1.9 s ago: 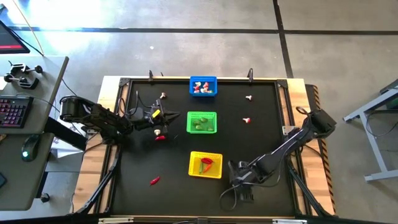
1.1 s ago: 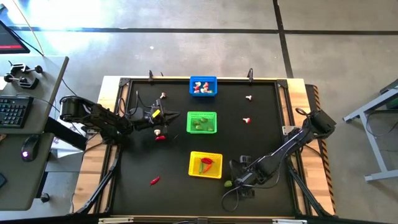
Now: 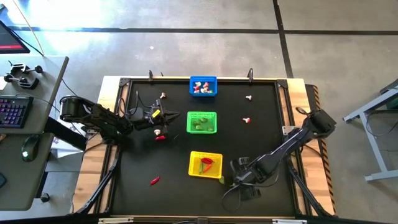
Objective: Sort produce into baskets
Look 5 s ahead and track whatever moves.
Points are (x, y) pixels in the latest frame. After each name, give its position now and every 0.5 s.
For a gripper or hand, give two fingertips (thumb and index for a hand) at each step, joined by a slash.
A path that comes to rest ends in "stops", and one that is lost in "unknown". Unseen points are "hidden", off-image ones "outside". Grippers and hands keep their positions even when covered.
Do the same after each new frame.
green chili pepper: (235, 184) (220, 164) (215, 160) (213, 164) stops
right gripper: (236, 180)/(238, 184) (221, 162)/(223, 165) (217, 158)/(218, 161) (213, 160)/(215, 164) (221, 168)/(224, 174) (226, 173)/(230, 180) (226, 173)/(230, 180) (227, 173)/(231, 180) (229, 173)/(233, 179) stops

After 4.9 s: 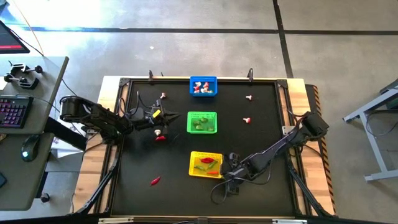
left gripper: (180, 113)/(180, 115) (180, 113)/(180, 115) (180, 113)/(180, 115) (180, 113)/(180, 115) (179, 112)/(179, 114) (175, 110)/(175, 113) (168, 97)/(167, 104) (165, 92)/(165, 100) (163, 93)/(164, 98) (166, 91)/(167, 94) (180, 81)/(181, 84)
right gripper: (228, 172)/(233, 179) (235, 173)/(240, 180) (241, 174)/(247, 180) (245, 174)/(251, 181) (246, 168)/(250, 175) (245, 147)/(247, 156) (243, 131)/(245, 139) (244, 127)/(245, 135) stops

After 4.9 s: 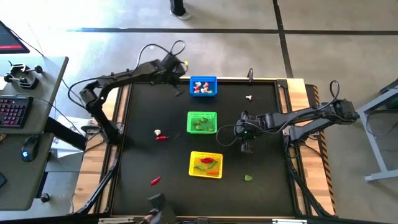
red chili pepper: (155, 180) (155, 180) (155, 180) (155, 180) (155, 180) (155, 180) (155, 180) hidden hidden hidden (204, 148)
left gripper: (178, 81)/(179, 84) (189, 82)/(190, 86) (200, 84)/(201, 87) (199, 81)/(201, 87) (195, 82)/(195, 90) (182, 113)/(180, 121) (163, 152)/(159, 160) (160, 162)/(157, 168) (158, 172)/(156, 176) (165, 171)/(163, 174) (198, 150)/(197, 153)
right gripper: (242, 125)/(243, 133) (241, 125)/(243, 133) (241, 125)/(242, 133) (238, 127)/(238, 135) (229, 131)/(230, 138) (231, 127)/(231, 129) (234, 123)/(234, 124) stops
hand on the left: (152, 222)/(153, 215) (162, 216)/(166, 207) (173, 210)/(179, 200) (173, 216)/(181, 208) outside outside outside outside outside outside outside

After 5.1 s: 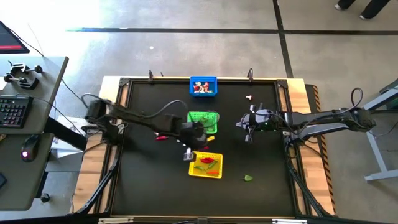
red chili pepper: (204, 148) (206, 160) (208, 165) stops
left gripper: (205, 146)/(204, 149) (206, 157)/(207, 161) (206, 158)/(208, 164) (185, 138)/(185, 146) (161, 129)/(161, 136) (159, 130)/(159, 135) (159, 128)/(159, 132) (170, 111)/(170, 115) (187, 88)/(188, 92) (200, 84)/(201, 88) (199, 82)/(202, 89)

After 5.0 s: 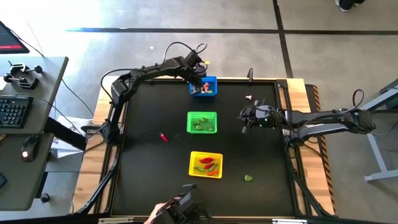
green bell pepper: (248, 178) (248, 178) (248, 178) (248, 178) hidden hidden hidden hidden hidden hidden (207, 123)
left gripper: (199, 82)/(202, 89) (202, 82)/(202, 88) (192, 102)/(192, 104) (195, 113)/(195, 114) (195, 113)/(195, 115) (193, 114)/(193, 116) (187, 115)/(187, 117) stops
right gripper: (237, 116)/(237, 119) (237, 118)/(234, 126) (237, 141)/(236, 151) (246, 165)/(248, 174) (245, 174)/(250, 180) (244, 173)/(248, 177) (233, 153)/(234, 158) (217, 120)/(217, 125) (210, 116)/(210, 122) (208, 118)/(208, 126) (226, 113)/(225, 123)
hand on the left: (168, 212)/(178, 199) (172, 223)/(178, 217) outside outside outside outside outside outside outside outside outside

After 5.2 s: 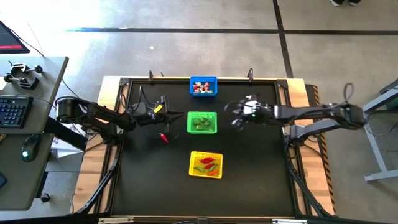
left gripper: (185, 113)/(185, 114) (185, 113)/(185, 114) (184, 114)/(184, 116) (182, 116)/(182, 118) (180, 115)/(180, 117) (180, 115)/(180, 117) (180, 115)/(180, 117) (179, 120)/(179, 123) (175, 129)/(173, 132) (169, 136)/(163, 141) (167, 136)/(162, 141)
right gripper: (234, 111)/(233, 121) (244, 117)/(247, 125) (246, 117)/(248, 123) (238, 111)/(239, 114) (218, 89)/(217, 93) (210, 83)/(210, 86) (209, 83)/(212, 88) (206, 82)/(209, 90) (210, 89)/(212, 94) (222, 98)/(222, 100) (224, 100)/(224, 101)

